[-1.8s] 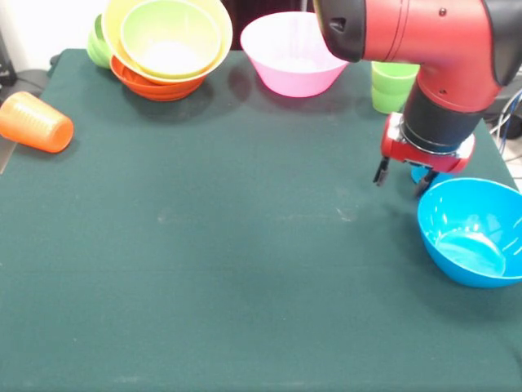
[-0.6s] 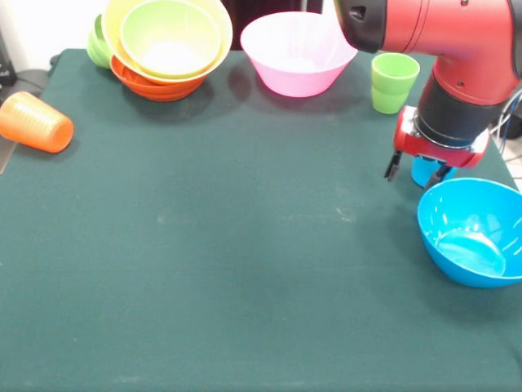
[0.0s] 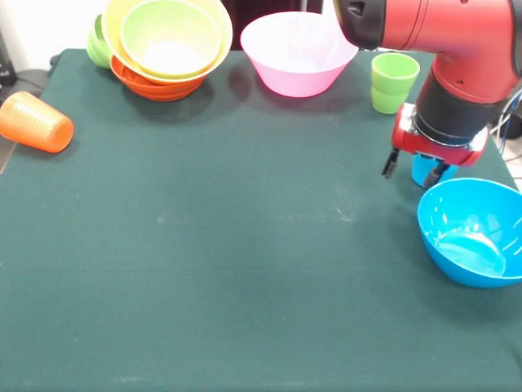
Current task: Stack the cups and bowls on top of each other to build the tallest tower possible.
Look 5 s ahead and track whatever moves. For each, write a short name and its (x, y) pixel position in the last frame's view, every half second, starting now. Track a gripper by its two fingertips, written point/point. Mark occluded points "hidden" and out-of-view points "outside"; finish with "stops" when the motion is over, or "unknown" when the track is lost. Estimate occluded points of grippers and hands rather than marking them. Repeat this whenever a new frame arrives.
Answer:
gripper: (423, 190)/(393, 181) (430, 181)/(400, 171) (440, 177)/(410, 167) (454, 184)/(424, 171) (441, 174)/(412, 159) (429, 153)/(404, 134) (430, 136)/(408, 113) (437, 126)/(416, 102) (441, 129)/(420, 105) (437, 160)/(413, 138) (419, 181)/(395, 159)

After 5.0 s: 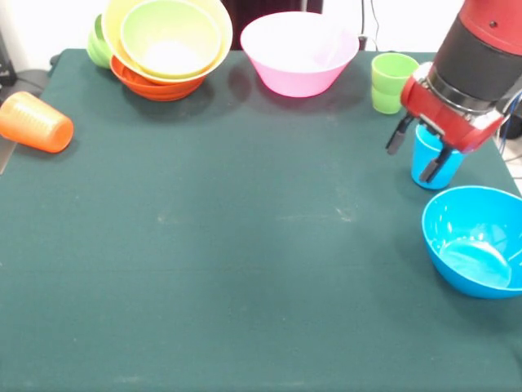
light blue bowl: (483, 242) (483, 242) (483, 242) (483, 242) (483, 242) (483, 242) (483, 242) (483, 242) (483, 239) (478, 228) (470, 222)
gripper: (419, 181)/(395, 159) (391, 178)/(367, 157) (399, 184)/(374, 163) (394, 191)/(370, 170) (432, 185)/(409, 163) (472, 183)/(448, 162) (483, 189)/(457, 167) (485, 194)/(459, 172) (479, 217)/(451, 196) (455, 236)/(427, 217) (426, 256)/(399, 237)

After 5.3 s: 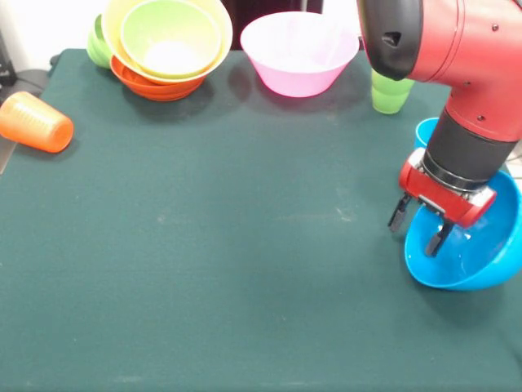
light blue bowl: (466, 230) (467, 232) (469, 231) (474, 234) (479, 244) (477, 260) (479, 263) (502, 272) (510, 269) (440, 230) (322, 161)
gripper: (423, 254)/(397, 236) (427, 255)/(401, 236) (427, 240)/(402, 221) (429, 220)/(405, 201) (438, 225)/(413, 205) (464, 238)/(436, 219) (477, 252)/(449, 233) (482, 251)/(473, 245) (489, 247)/(489, 247) (395, 209)/(395, 209) (264, 134)/(264, 134)

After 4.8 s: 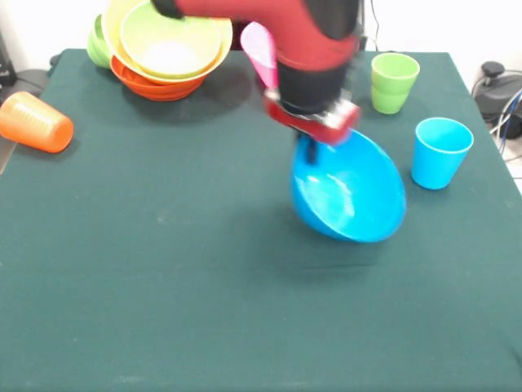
light blue bowl: (348, 185) (284, 127) (290, 82) (272, 50) (290, 42) (316, 39) (329, 35) (289, 29) (226, 17) (206, 19) (208, 19)
gripper: (315, 169)/(315, 169) (243, 111)/(243, 111) (247, 67)/(247, 67) (231, 38)/(231, 38) (250, 31)/(250, 31) (279, 38)/(279, 38) (290, 37)/(290, 37) (253, 31)/(253, 31) (181, 10)/(181, 10) (173, 16)/(173, 16) (179, 19)/(179, 19)

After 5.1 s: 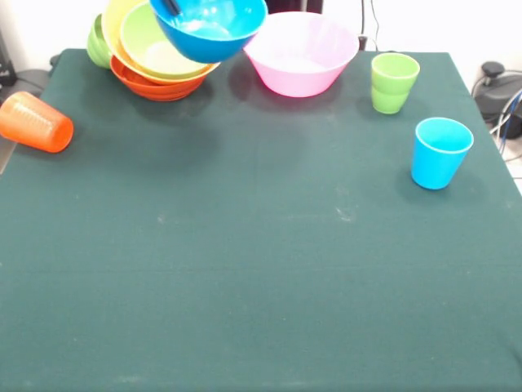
light blue bowl: (208, 18) (166, 5) (147, 1) hidden hidden (179, 1) (208, 5) (210, 6) (207, 8) (186, 25) (177, 33)
gripper: (177, 17)/(177, 17) outside outside outside outside outside outside (175, 1)/(175, 1) (174, 1)/(174, 1) (172, 0)/(171, 0) outside/(159, 3)

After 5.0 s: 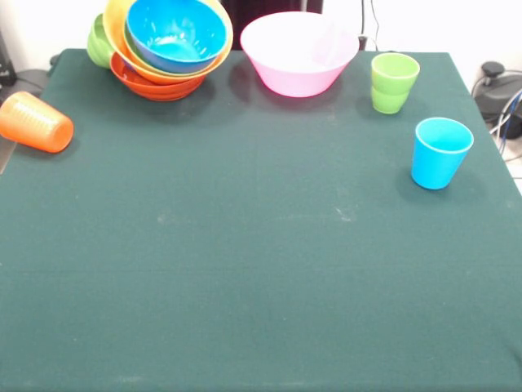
light blue bowl: (177, 33) (178, 33) (211, 42) (223, 50) (222, 56) (210, 60) (189, 50) (174, 37) stops
light green bowl: (174, 38) (175, 38) (199, 44) (209, 49) (210, 50) (201, 50) (185, 46) (174, 39) stops
large yellow-orange bowl: (168, 33) (169, 34) (192, 37) (201, 43) (202, 43) (196, 46) (181, 43) (170, 38) stops
red-orange bowl: (159, 68) (159, 68) (168, 65) (175, 62) (175, 61) (171, 64) (165, 68) stops
small dark blue bowl: (153, 58) (153, 58) (160, 52) (167, 47) (167, 47) (166, 47) hidden hidden hidden hidden hidden
gripper: outside/(159, 3) (186, 1)/(163, 6) (218, 14)/(194, 14) (229, 30)/(205, 26) (224, 43)/(201, 38) (216, 38)/(193, 32) (198, 23)/(175, 15) (189, 2)/outside outside (224, 6)/outside (269, 5)/outside

